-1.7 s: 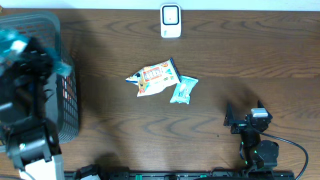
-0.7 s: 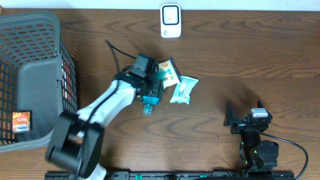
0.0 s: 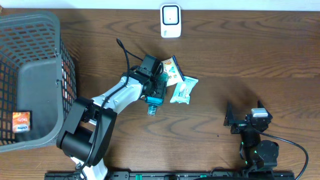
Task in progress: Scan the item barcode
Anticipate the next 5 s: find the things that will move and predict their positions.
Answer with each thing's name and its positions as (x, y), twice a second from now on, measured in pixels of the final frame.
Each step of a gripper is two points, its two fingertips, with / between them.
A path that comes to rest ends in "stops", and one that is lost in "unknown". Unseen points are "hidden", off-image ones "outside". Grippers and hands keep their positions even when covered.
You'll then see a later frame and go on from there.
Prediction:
robot's left gripper: (151, 89)/(164, 92) (151, 89)/(164, 91) (150, 88)/(167, 91) (149, 87)/(168, 90) (149, 87)/(168, 90) (145, 84)/(165, 87) (134, 71)/(157, 75) (111, 56)/(141, 61) (20, 44)/(58, 31) outside/(6, 78) (19, 116)/(24, 96)

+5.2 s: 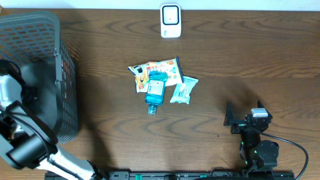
small orange box: (21, 122) (16, 125) (16, 125) hidden hidden hidden (78, 28) (125, 46) (155, 89) stops
robot's left gripper: (24, 119)/(29, 101) (20, 121)/(24, 109) (22, 121)/(22, 120) (18, 103)/(19, 102) (28, 96)/(28, 95) (11, 78)/(11, 77) (58, 36)/(59, 36) (127, 52)/(128, 52) (156, 79)/(157, 79) (152, 77)/(167, 84) (148, 77)/(164, 84)

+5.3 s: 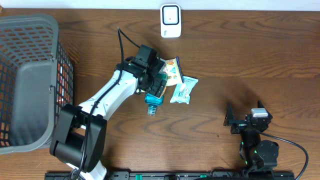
small orange box: (157, 89) (155, 89) (153, 89) (158, 92) (163, 95) stops
red-orange snack bar: (62, 84) (62, 84) (62, 84) (62, 84) (62, 84) (62, 84) (62, 84) (62, 84) (62, 84) (61, 84) (41, 78)
robot's left gripper: (147, 82)/(163, 90) (147, 86)/(163, 93) (137, 74)/(158, 80) (85, 26)/(117, 30) outside/(13, 49) (16, 100)/(13, 72) (30, 104)/(18, 81) (39, 99)/(36, 76) (41, 82)/(55, 66) (48, 85)/(69, 76) (50, 86)/(51, 86)

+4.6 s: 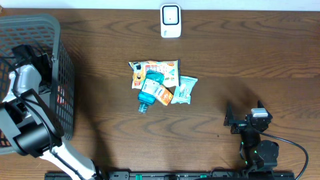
red-orange snack bar: (61, 84) (36, 76) (21, 63) (52, 41) (102, 58) (151, 76) (148, 78) stops
robot's left gripper: (49, 86)/(65, 79) (47, 88)/(48, 88) (4, 52)/(5, 52) (66, 21)/(67, 21) (143, 46)/(144, 46) (155, 71)/(159, 72) (140, 69)/(160, 76) (101, 38)/(131, 46) (54, 47)/(93, 48) (20, 108)/(70, 110) (32, 153)/(77, 154)

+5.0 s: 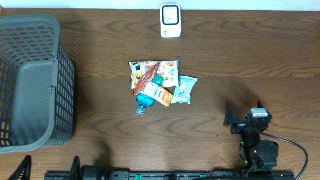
light blue wipes packet: (184, 90) (184, 90) (184, 90) (184, 90) (184, 90) (184, 90) (184, 90) (184, 90) (184, 90) (184, 92) (189, 96)
robot's left gripper: (32, 153)/(77, 154) (45, 163)/(85, 164) (51, 174)/(89, 174) stops
robot's right gripper: (230, 103)/(257, 101) (230, 103)/(257, 101) (230, 103)/(257, 101) (218, 106)/(243, 97) (212, 110)/(232, 101) (212, 78)/(234, 76) (191, 72)/(210, 72) (188, 82)/(203, 89) (180, 82)/(195, 88) (184, 90)/(189, 92) (196, 93)/(196, 93)

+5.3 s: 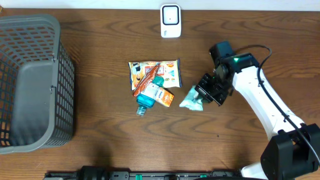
small orange box: (164, 97) (164, 97) (164, 97) (164, 97) (164, 97) (164, 97) (163, 97) (160, 96) (158, 96) (161, 99) (163, 99)
light blue wipes packet: (194, 98) (192, 112) (185, 108) (179, 95) (181, 90) (184, 86) (185, 88) (180, 96) (174, 104) (174, 70) (173, 33)
robot's right gripper: (198, 100)/(198, 100) (194, 116)/(194, 116) (188, 107)/(188, 107) (177, 97)/(177, 97) (181, 88)/(181, 88) (183, 88)/(183, 88) (187, 93)/(187, 93) (190, 112)/(190, 112) (173, 108)/(173, 108) (176, 64)/(176, 64) (178, 31)/(178, 31)

